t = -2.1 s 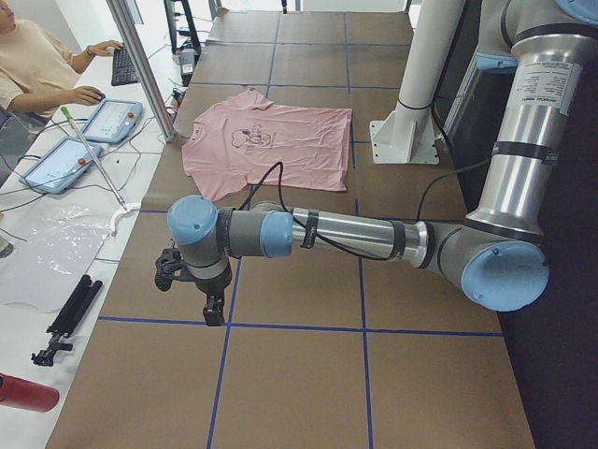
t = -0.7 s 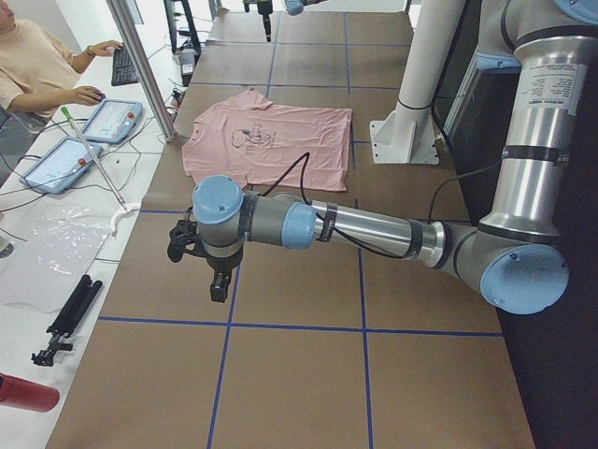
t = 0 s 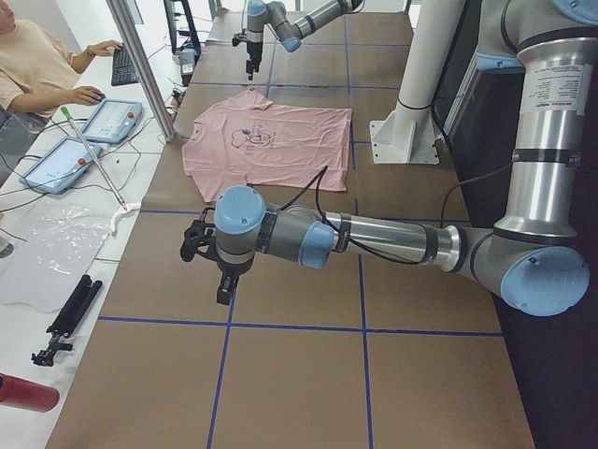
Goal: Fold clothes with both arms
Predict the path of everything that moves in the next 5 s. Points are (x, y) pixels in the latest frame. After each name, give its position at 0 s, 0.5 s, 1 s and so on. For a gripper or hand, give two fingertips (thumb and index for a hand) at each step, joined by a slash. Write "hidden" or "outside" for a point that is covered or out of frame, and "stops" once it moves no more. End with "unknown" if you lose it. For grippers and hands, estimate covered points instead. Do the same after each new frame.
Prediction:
robot's left gripper: (227, 297)/(239, 264) (229, 297)/(241, 264) (233, 298)/(246, 265) (239, 299)/(252, 266) (239, 296)/(252, 264) (237, 292)/(249, 259) (233, 237)/(241, 208) (234, 189)/(235, 166) (219, 190)/(220, 171) (203, 201)/(204, 185) (204, 207)/(206, 192)
robot's right gripper: (251, 83)/(257, 75) (249, 94)/(256, 88) (249, 95)/(254, 91) (250, 92)/(250, 92) (244, 103)/(244, 103) (237, 115)/(240, 113) (238, 109)/(249, 103) (252, 86)/(262, 82) (263, 74)/(270, 69) (268, 68)/(274, 64) (269, 67)/(275, 63)

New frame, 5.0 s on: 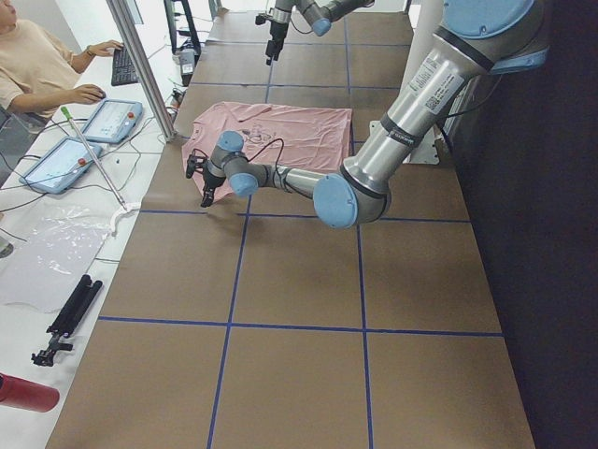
robot's left gripper: (204, 207)/(206, 192) (207, 206)/(209, 193) (209, 205)/(210, 196) (208, 193)/(209, 192) (209, 176)/(209, 176) (218, 155)/(218, 155) (217, 154)/(216, 147) (252, 142)/(252, 128) (271, 142)/(271, 128) (274, 143)/(273, 129) (269, 146)/(268, 132)
robot's right gripper: (269, 67)/(275, 63) (269, 67)/(275, 63) (269, 67)/(276, 63) (270, 68)/(277, 63) (270, 69)/(277, 64) (270, 69)/(277, 64) (270, 70)/(277, 65) (280, 83)/(287, 79) (323, 109)/(331, 104) (339, 112)/(349, 105) (345, 112)/(353, 106)

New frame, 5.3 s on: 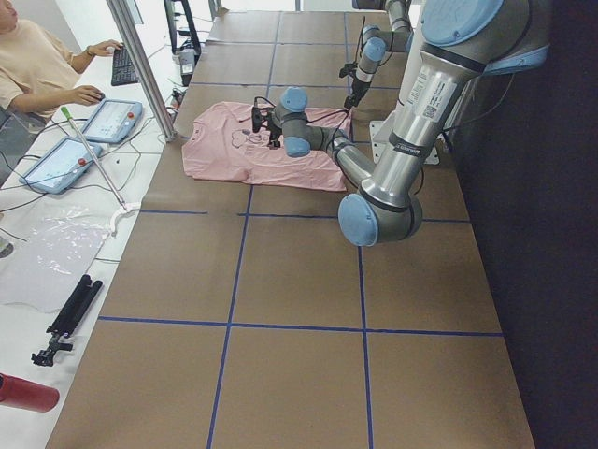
robot's left gripper: (269, 146)/(268, 131) (269, 146)/(268, 131) (269, 145)/(268, 130) (272, 142)/(271, 127) (315, 156)/(310, 143) (342, 174)/(336, 161) (346, 185)/(341, 174) (347, 190)/(341, 179) (347, 192)/(341, 182) (344, 189)/(343, 187) (344, 188)/(344, 188)
robot's right gripper: (347, 114)/(355, 108) (349, 116)/(356, 109) (351, 114)/(352, 113) (345, 106)/(345, 106) stops

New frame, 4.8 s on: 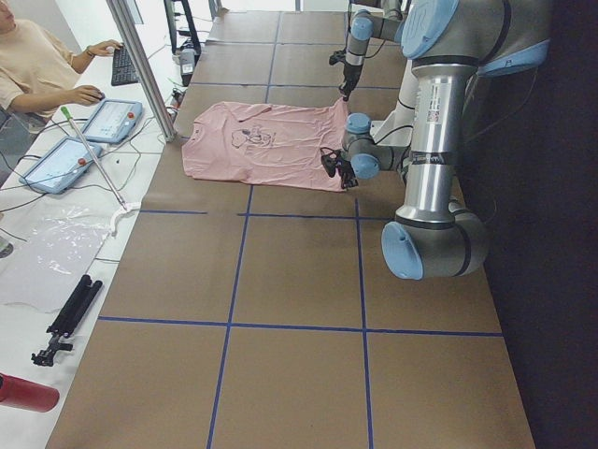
pink t-shirt: (268, 145) (268, 145) (268, 144) (268, 144) (268, 143) (291, 143) (283, 144) (269, 145) (262, 145) (258, 146) (254, 148)
hand on the left: (94, 91)/(104, 94) (94, 91)/(104, 94) (94, 91)/(103, 94) (94, 91)/(103, 94) (93, 91)/(103, 94) (93, 91)/(102, 94) (65, 68)/(73, 72) (31, 42)/(39, 45) (14, 29)/(20, 29) (6, 23)/(12, 20) (6, 22)/(11, 19)
robot's left gripper: (344, 188)/(344, 188) (346, 194)/(342, 187) (347, 194)/(343, 187) (345, 189)/(345, 188) (349, 176)/(349, 175) (378, 166)/(377, 166) (342, 149)/(342, 149) (285, 149)/(285, 149) (253, 157)/(253, 157) (233, 168)/(233, 168) (221, 179)/(221, 179)
robot's right gripper: (346, 102)/(346, 102) (346, 102)/(346, 102) (345, 102)/(346, 102) (345, 102)/(346, 102) (348, 102)/(348, 102) (365, 89)/(365, 89) (340, 81)/(340, 81) (292, 80)/(293, 80) (257, 84)/(257, 84) (238, 101)/(238, 101) (235, 106)/(235, 106)

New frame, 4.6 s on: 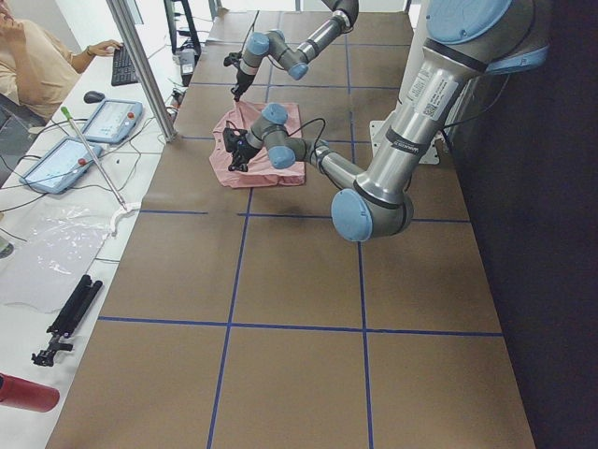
pink t-shirt: (258, 146) (254, 149) (252, 150) (252, 150) (252, 150) (252, 150) (252, 150) (252, 150) (252, 150) (271, 139) (294, 129)
hand on the left: (6, 22)/(11, 19) (6, 22)/(11, 19) (18, 32)/(26, 32) (40, 47)/(51, 52) (64, 64)/(73, 70) (74, 76)/(83, 82) (68, 83)/(75, 87) (61, 90)/(68, 93) (40, 85)/(49, 89) (34, 109)/(36, 117) (34, 134)/(29, 145)
hand on the right: (113, 52)/(122, 47) (113, 52)/(122, 47) (112, 51)/(120, 45) (109, 50)/(117, 43) (106, 50)/(113, 44) (97, 56)/(104, 52) (83, 70)/(89, 69) (69, 83)/(75, 87) (54, 63)/(52, 61) outside outside
robot's left gripper: (231, 170)/(231, 170) (220, 180)/(220, 180) (220, 183)/(220, 181) (222, 182)/(221, 176) (223, 178)/(222, 171) (223, 174)/(223, 167) (224, 170)/(223, 162) (224, 169)/(224, 162) (224, 168)/(224, 161) (225, 165)/(224, 158) (234, 158)/(233, 150)
robot's right gripper: (237, 102)/(237, 102) (235, 106)/(235, 106) (236, 109)/(236, 109) (232, 105)/(237, 103) (258, 100)/(264, 98) (283, 108)/(289, 105) (285, 110)/(292, 107) (288, 109)/(289, 109) (290, 107)/(290, 107) (312, 101)/(312, 101) (355, 96)/(355, 96)

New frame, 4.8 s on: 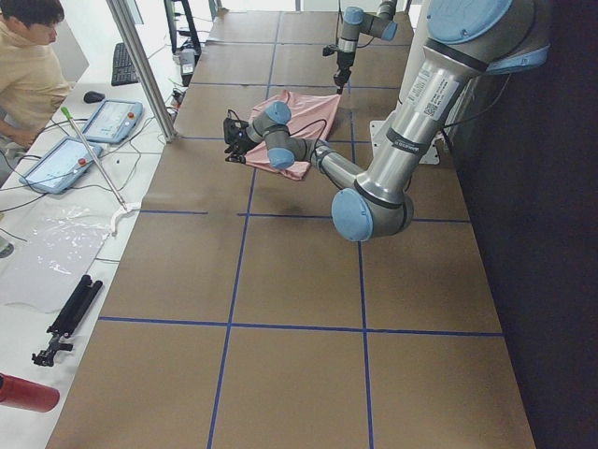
pink t-shirt: (289, 130) (304, 128) (320, 126) (320, 126) (320, 126) (320, 126) (320, 126) (320, 126) (318, 127) (315, 128) (311, 129)
hand on the left: (34, 134)/(29, 145) (33, 134)/(28, 146) (33, 135)/(26, 148) (33, 136)/(26, 149) (37, 129)/(33, 139) (42, 120)/(41, 129) (43, 117)/(44, 126) (43, 120)/(44, 128) (42, 122)/(44, 129) outside outside
robot's left gripper: (228, 161)/(228, 153) (243, 154)/(243, 146) (269, 150)/(267, 140) (306, 156)/(300, 145) (321, 167)/(315, 156) (324, 169)/(318, 160) (323, 171)/(318, 163) (321, 170)/(318, 166) (320, 170)/(318, 167) (319, 169)/(318, 169) (315, 169)/(315, 169)
robot's right gripper: (341, 96)/(341, 95) (378, 94)/(379, 93) (357, 93)/(364, 89) (319, 86)/(328, 82) (310, 86)/(318, 82) (308, 88)/(317, 84) stops

